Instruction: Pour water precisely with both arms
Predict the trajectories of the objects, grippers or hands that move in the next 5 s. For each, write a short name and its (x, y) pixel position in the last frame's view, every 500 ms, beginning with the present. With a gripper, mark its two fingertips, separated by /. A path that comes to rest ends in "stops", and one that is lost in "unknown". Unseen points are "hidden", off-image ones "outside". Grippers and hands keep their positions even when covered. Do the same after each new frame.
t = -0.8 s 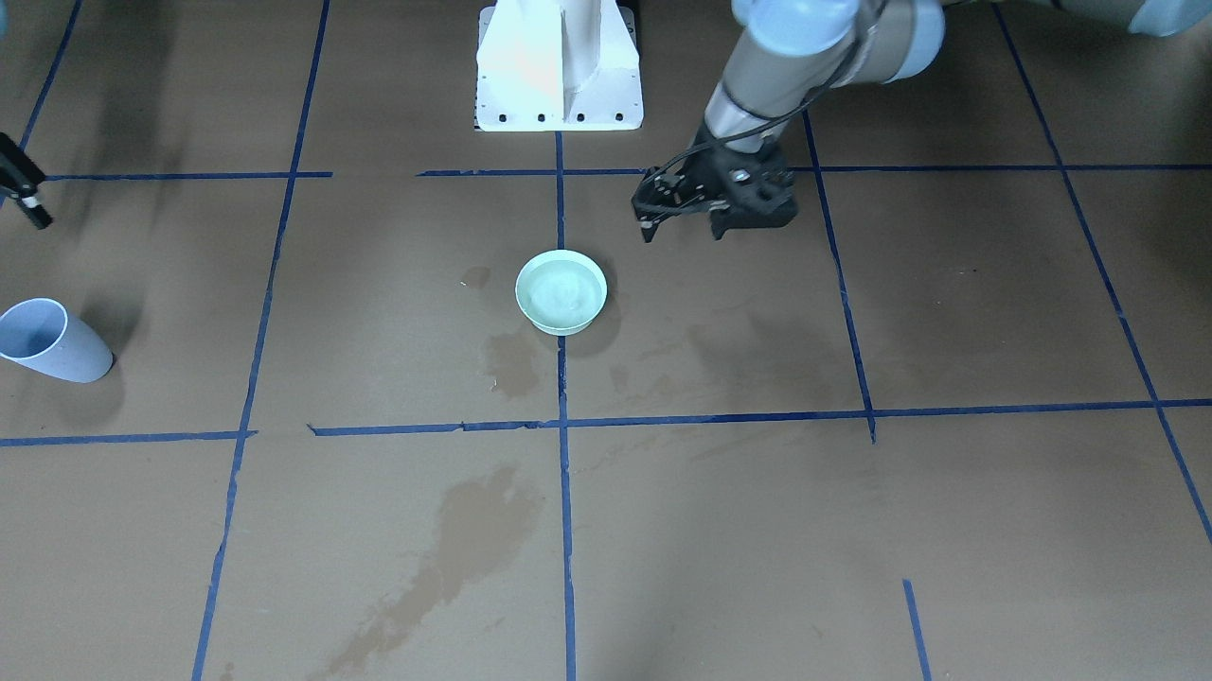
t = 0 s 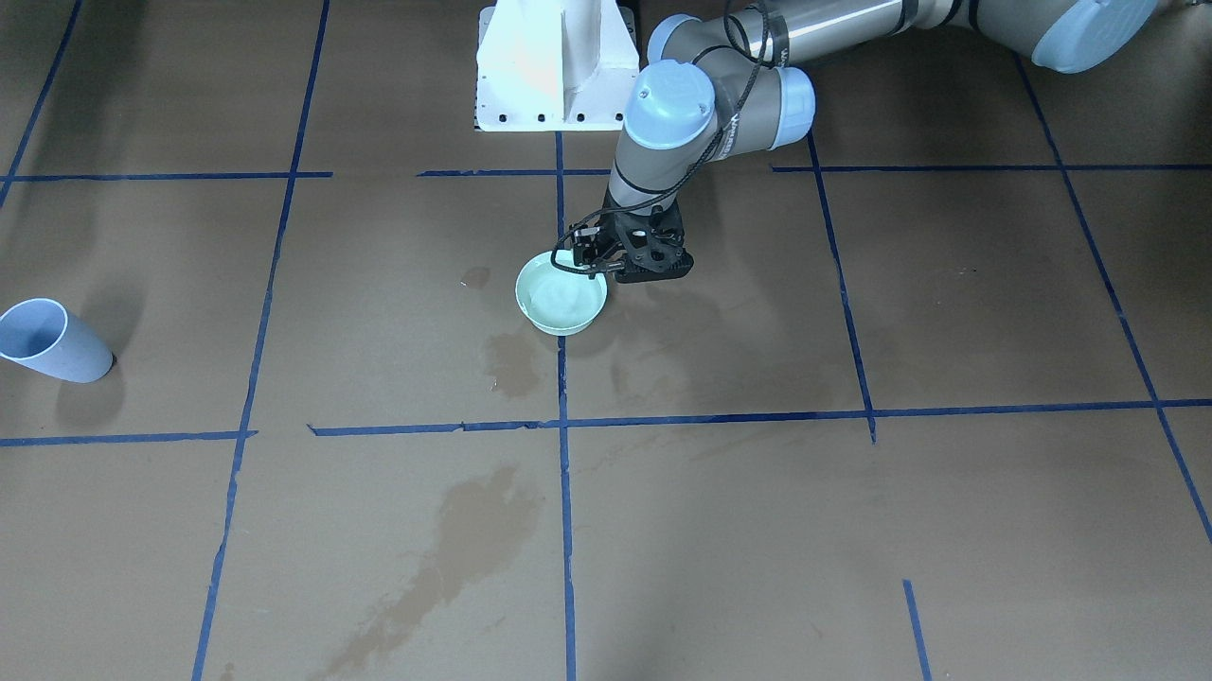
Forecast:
pale green bowl with water: (561, 291) (559, 291) (557, 291) (580, 295) (616, 300) (687, 300) (781, 296) (859, 288) (935, 279) (963, 282) (984, 287)
robot's left gripper: (636, 269)/(591, 273) (613, 279)/(581, 282) (600, 287)/(589, 288) (600, 293)/(598, 294) (651, 301)/(650, 301) (721, 303)/(719, 303) (806, 300)/(805, 300) (911, 288)/(909, 287) (969, 286)/(967, 285) (1007, 291)/(1005, 291) (1019, 293)/(1017, 293)

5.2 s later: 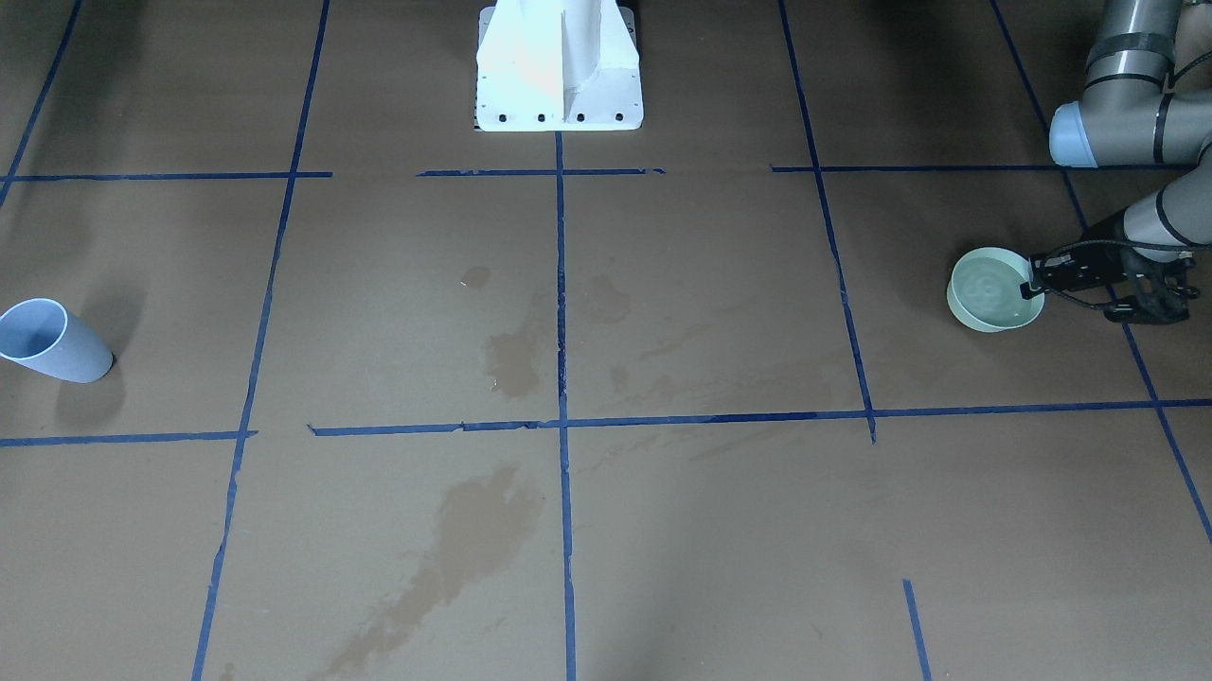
robot's left gripper: (1023, 294)/(1022, 294) (1028, 295)/(1027, 295) (1057, 297)/(1027, 296) (1135, 287)/(1081, 287) (1201, 263)/(1142, 257) outside outside outside outside stops

